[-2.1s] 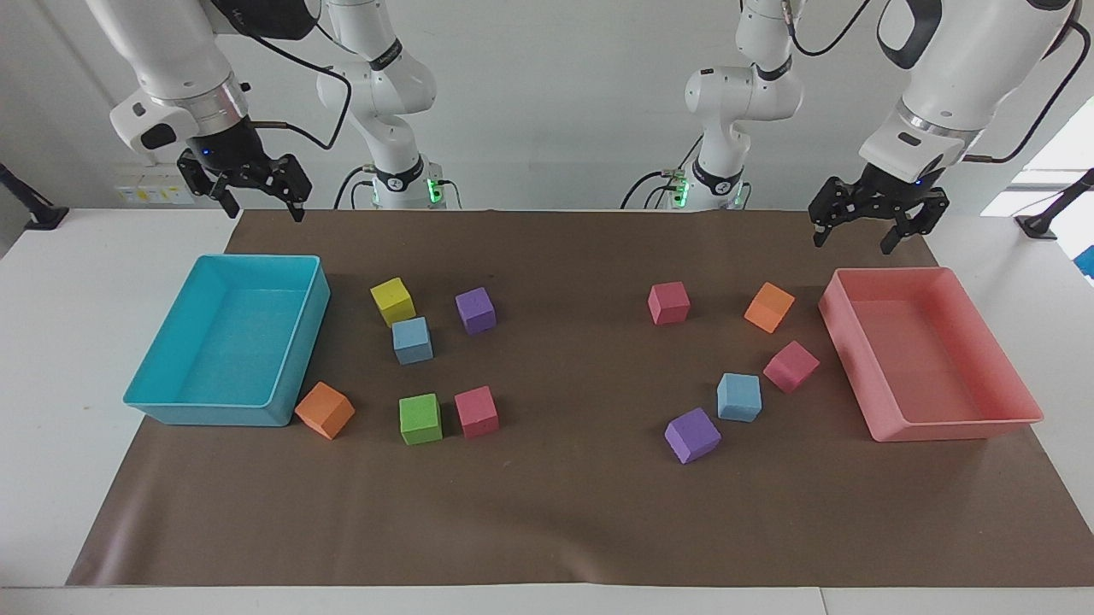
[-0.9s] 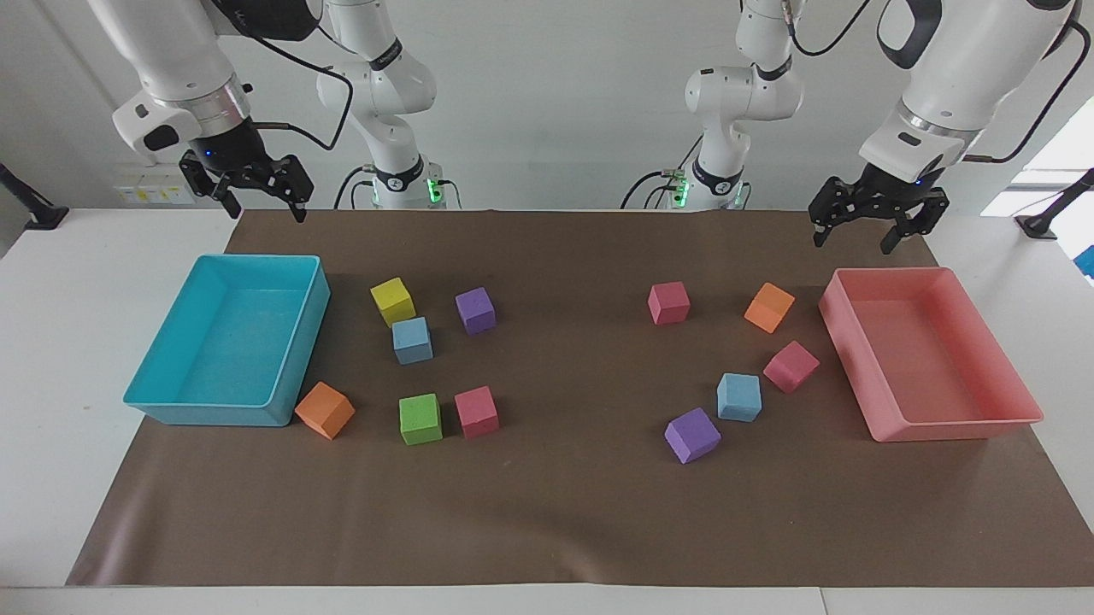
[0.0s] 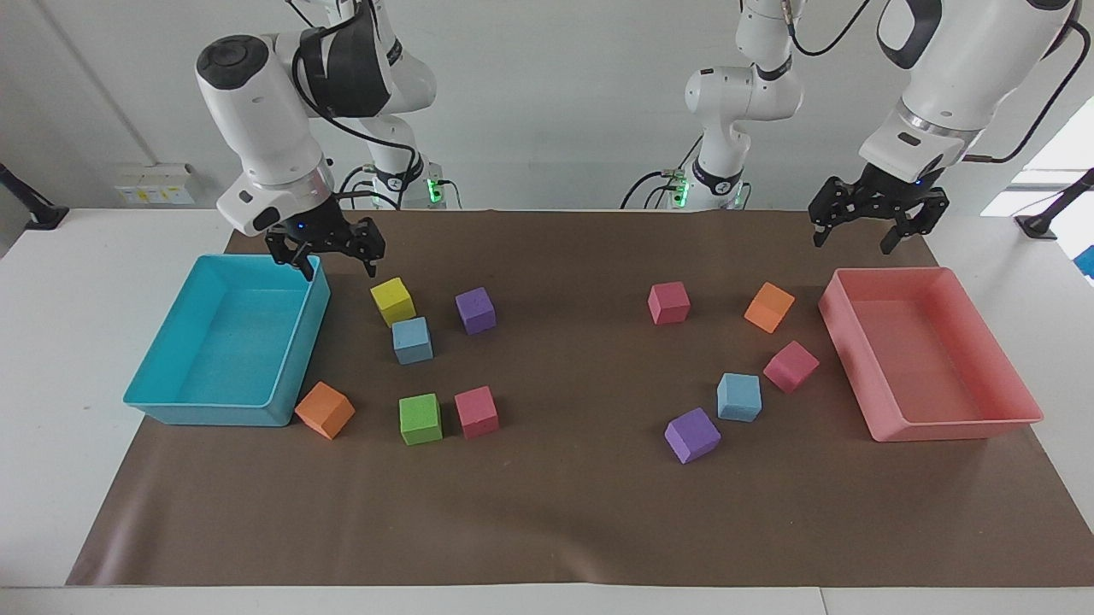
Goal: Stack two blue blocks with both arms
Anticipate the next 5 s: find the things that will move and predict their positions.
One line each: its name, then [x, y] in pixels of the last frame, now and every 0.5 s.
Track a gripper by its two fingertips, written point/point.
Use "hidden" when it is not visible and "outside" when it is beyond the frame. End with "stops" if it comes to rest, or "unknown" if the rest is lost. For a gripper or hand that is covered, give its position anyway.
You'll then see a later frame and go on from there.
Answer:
light blue block: [412, 340] [412, 340] [412, 340] [412, 340] [412, 340] [408, 339] [398, 328] [440, 321] [533, 325] [573, 338] [569, 342]
robot's right gripper: [313, 277]/[370, 274] [354, 325]/[406, 321] [377, 337]/[423, 333] [388, 342]/[433, 338] [395, 347]/[438, 340] [395, 350]/[424, 345] [387, 336]/[417, 331] [428, 326]/[460, 323] [516, 330]/[547, 330] [559, 343]/[589, 344] [552, 346]/[581, 347]

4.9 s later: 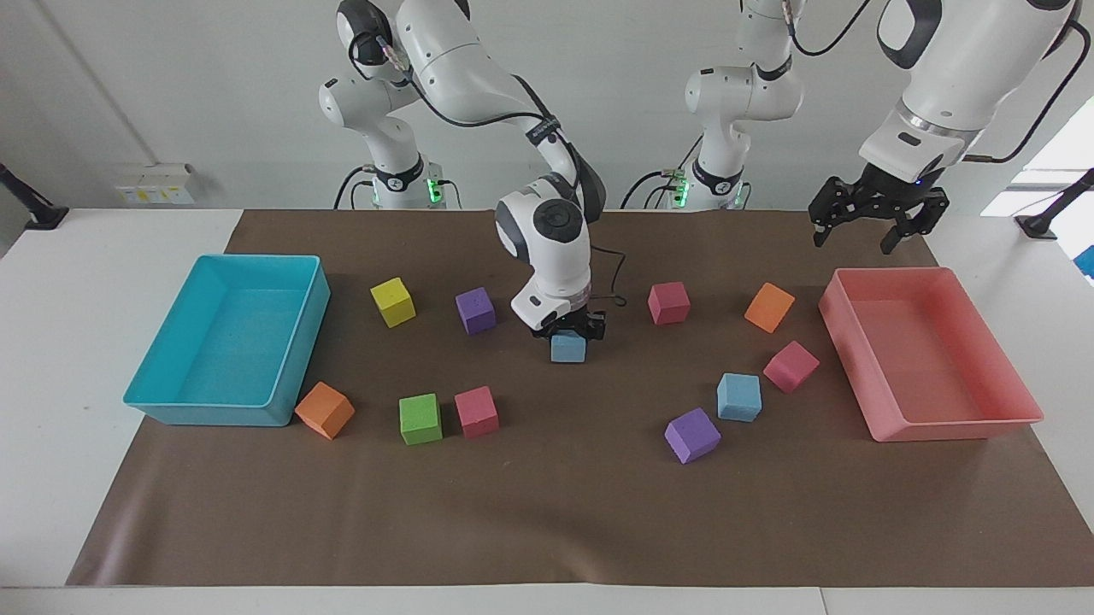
robot's left gripper: [822, 242]/[885, 248] [822, 242]/[885, 248] [822, 241]/[885, 247] [825, 234]/[889, 240] [825, 234]/[889, 240] [825, 234]/[889, 240] [823, 234]/[887, 240] [822, 228]/[884, 233] [821, 229]/[882, 231] [826, 233]/[888, 234] [808, 288]/[868, 289]
robot's right gripper: [553, 346]/[582, 347] [551, 343]/[580, 343] [543, 341]/[585, 342] [529, 343]/[576, 344] [453, 325]/[504, 326] [360, 302]/[412, 304] [284, 260]/[338, 266] [234, 213]/[296, 218] [239, 208]/[302, 211] [238, 202]/[301, 204] [239, 193]/[302, 195]

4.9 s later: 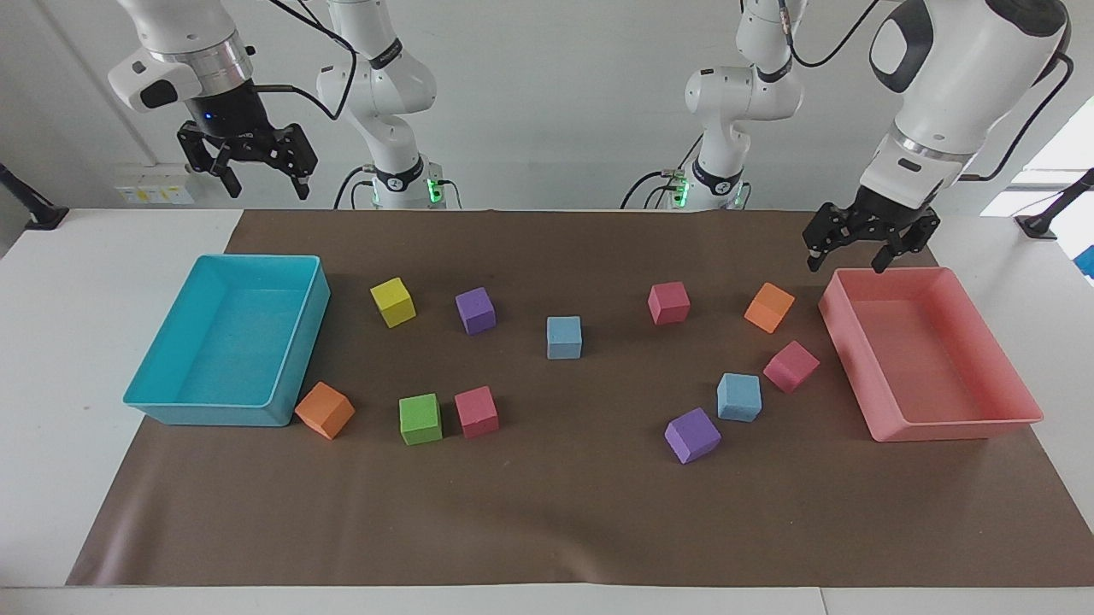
light blue block: [738, 396] [738, 396] [738, 396] [738, 396] [738, 396] [738, 396] [737, 396] [737, 396] [737, 380] [623, 326] [585, 319]
robot's left gripper: [816, 270]/[876, 271] [768, 329]/[825, 333] [744, 333]/[801, 338] [738, 345]/[793, 350] [714, 368]/[765, 374] [712, 387]/[761, 392] [712, 391]/[761, 396] [719, 393]/[750, 397] [712, 354]/[743, 360] [608, 320]/[638, 324] [569, 317]/[599, 320]

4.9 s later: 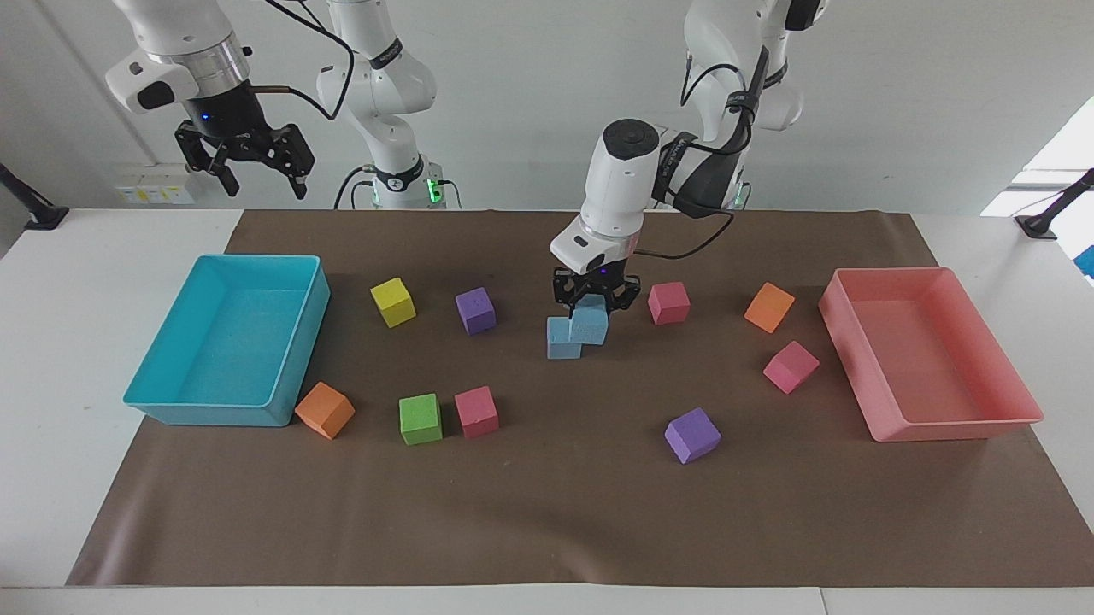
light blue block: [588, 319] [567, 319] stops
robot's left gripper: [572, 317]/[602, 320] [552, 317]/[581, 320] [548, 316]/[577, 318] [550, 316]/[578, 318] [552, 318]/[580, 318] [551, 319]/[579, 320] [551, 319]/[579, 320] [543, 317]/[590, 317] [563, 302]/[612, 302] [662, 272]/[715, 275] [749, 252]/[809, 259]

